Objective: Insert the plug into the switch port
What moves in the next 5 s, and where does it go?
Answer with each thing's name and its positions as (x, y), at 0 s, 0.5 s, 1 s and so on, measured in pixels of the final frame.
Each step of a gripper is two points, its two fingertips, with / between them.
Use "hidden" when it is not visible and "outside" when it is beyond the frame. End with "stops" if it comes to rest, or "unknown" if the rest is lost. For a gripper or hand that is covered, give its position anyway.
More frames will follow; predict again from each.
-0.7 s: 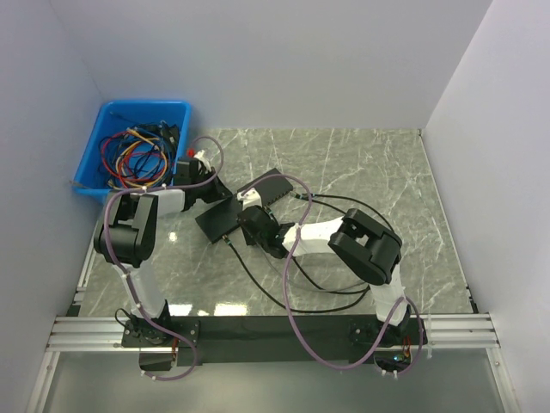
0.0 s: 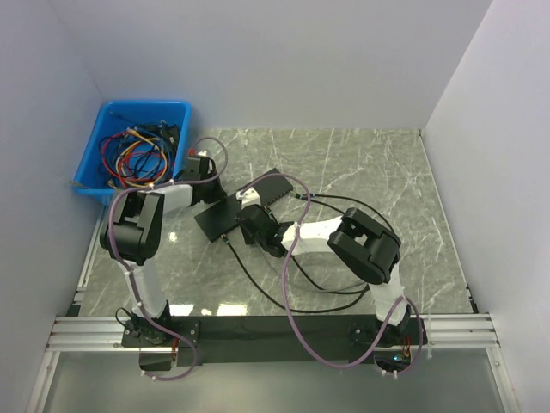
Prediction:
robot's left gripper: (226, 197)/(226, 197) (229, 196)/(229, 196) (235, 193)/(235, 193) (235, 191)/(235, 191) (225, 197)/(229, 196) (210, 197)/(215, 196) (198, 192)/(207, 189) (210, 227)/(228, 225) (170, 227)/(194, 221) (150, 223)/(171, 214) (154, 205)/(174, 200)
robot's right gripper: (245, 230)/(247, 229) (245, 229)/(247, 228) (239, 227)/(241, 226) (237, 227)/(239, 226) (239, 227)/(253, 222) (234, 230)/(256, 221) (246, 231)/(270, 221) (280, 240)/(303, 231) (293, 247)/(315, 239) (295, 256)/(316, 247) (292, 260)/(312, 250)

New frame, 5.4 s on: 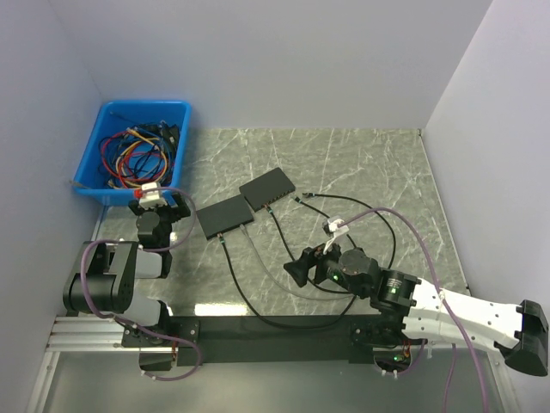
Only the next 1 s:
robot's right gripper: (284, 265)/(304, 255) (277, 279)/(297, 267) (297, 263)/(321, 258)

